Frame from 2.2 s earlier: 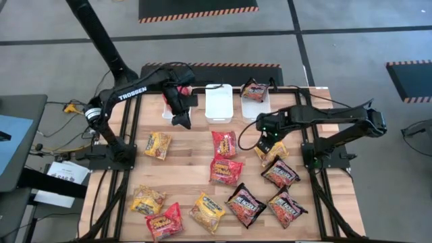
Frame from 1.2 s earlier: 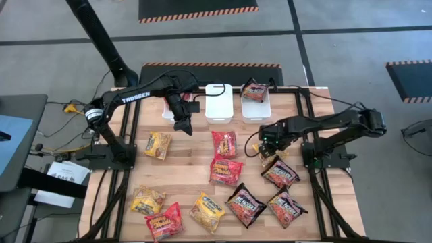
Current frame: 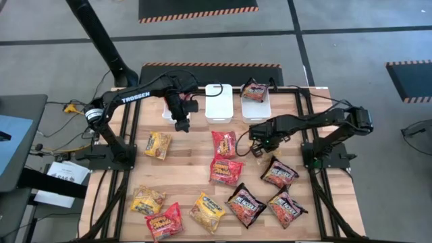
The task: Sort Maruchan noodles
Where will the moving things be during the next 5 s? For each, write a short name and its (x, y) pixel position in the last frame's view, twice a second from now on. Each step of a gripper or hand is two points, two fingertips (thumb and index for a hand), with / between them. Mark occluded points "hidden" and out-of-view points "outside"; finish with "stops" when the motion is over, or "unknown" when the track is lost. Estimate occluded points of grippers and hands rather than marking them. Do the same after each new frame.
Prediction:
yellow noodle packet: (265, 148) (250, 137) (234, 117) (221, 97) (216, 89) (217, 85) (218, 86) (218, 94) (219, 102) stops
robot's left gripper: (188, 129)/(188, 132) (187, 127)/(187, 129) (182, 116)/(183, 119) (178, 106)/(179, 110) (178, 102)/(179, 106) stops
robot's right gripper: (265, 150)/(265, 150) (257, 144)/(257, 144) (233, 117)/(233, 117) (221, 101)/(221, 101) (218, 88)/(218, 88) (222, 86)/(222, 86) (221, 88)/(221, 88) (220, 89)/(223, 88) (217, 91)/(220, 90) (209, 94)/(212, 92) (212, 81)/(216, 74)

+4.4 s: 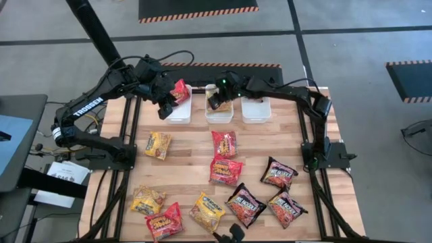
yellow noodle packet: (219, 102) (219, 102) (219, 102) (219, 102) (219, 103) (219, 99) (218, 95) (217, 83) (217, 84) (217, 85) (218, 89)
human hand: outside (234, 231)/(240, 225) (235, 234)/(242, 227) (236, 237)/(243, 230) (238, 240)/(244, 233) (236, 240)/(242, 234) (234, 241)/(239, 235) (233, 236)/(238, 229) (233, 235)/(239, 228) stops
robot's right gripper: (210, 98)/(213, 96) (210, 81)/(214, 74) (213, 95)/(217, 89) (218, 102)/(221, 96) (218, 106)/(221, 101) (219, 104)/(219, 104) (218, 97)/(218, 97) (219, 82)/(219, 82) (218, 82)/(218, 82) (218, 84)/(219, 82) (217, 87)/(220, 83)

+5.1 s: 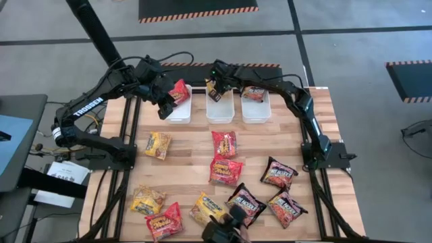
robot's left gripper: (175, 101)/(177, 105) (173, 103)/(175, 107) (172, 117)/(174, 121) (169, 125)/(170, 128) stops
robot's right gripper: (218, 88)/(221, 84) (222, 89)/(226, 85) (234, 103)/(237, 99) (233, 117)/(235, 112) (255, 110)/(258, 105) (281, 136)/(285, 132) (278, 158)/(280, 154) (270, 175)/(272, 167) (258, 191)/(259, 182) (252, 199)/(254, 191) (249, 203)/(251, 195)

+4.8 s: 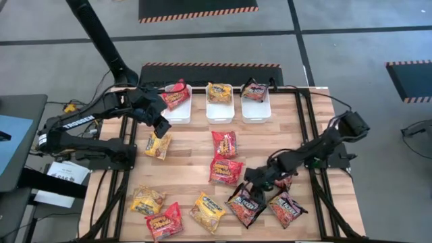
black noodle packet: (246, 205) (246, 205) (248, 198) (256, 172) (260, 135) (257, 103) (257, 96) (257, 96) (257, 99) stops
robot's left gripper: (169, 122)/(171, 126) (169, 123)/(171, 126) (169, 122)/(171, 126) (169, 122)/(171, 125) (168, 119)/(171, 122) (167, 117)/(170, 120) (167, 115)/(169, 119) (167, 115)/(169, 119) (167, 115)/(169, 119) (165, 116)/(167, 120) (163, 116)/(167, 123)
robot's right gripper: (248, 202)/(250, 194) (249, 204)/(251, 199) (250, 200)/(250, 200) (256, 173)/(256, 173) (263, 134)/(263, 134) (263, 97)/(263, 97) (258, 87)/(258, 87) (260, 94)/(260, 93) (260, 93)/(259, 91) (261, 93)/(260, 88) (263, 82)/(264, 76)

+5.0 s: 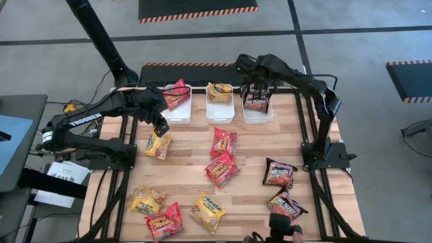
robot's left gripper: (163, 116)/(167, 123) (179, 124)/(182, 130) (186, 130)/(190, 135) (206, 144)/(210, 149) (210, 160)/(214, 163) (212, 165)/(216, 169) (212, 162)/(217, 165) (211, 162)/(216, 166) (213, 168)/(218, 171) (215, 170)/(218, 172) (220, 173)/(220, 173)
robot's right gripper: (263, 82)/(264, 76) (265, 74)/(267, 68) (259, 71)/(262, 64) (266, 75)/(269, 68) (266, 79)/(269, 72) (266, 80)/(269, 73) stops

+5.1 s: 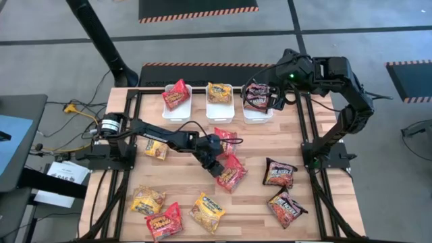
red noodle packet: (230, 173) (226, 174) (223, 174) (221, 175) (221, 174) (221, 172) (221, 171) (224, 172) stops
robot's left gripper: (221, 174)/(221, 174) (217, 171)/(217, 171) (214, 172)/(214, 172) (214, 173)/(214, 174) (214, 173)/(214, 174) (211, 167)/(213, 172) (210, 166)/(212, 170) (208, 173)/(212, 178) (214, 174)/(216, 179) (217, 176)/(217, 176) (216, 176)/(216, 176)

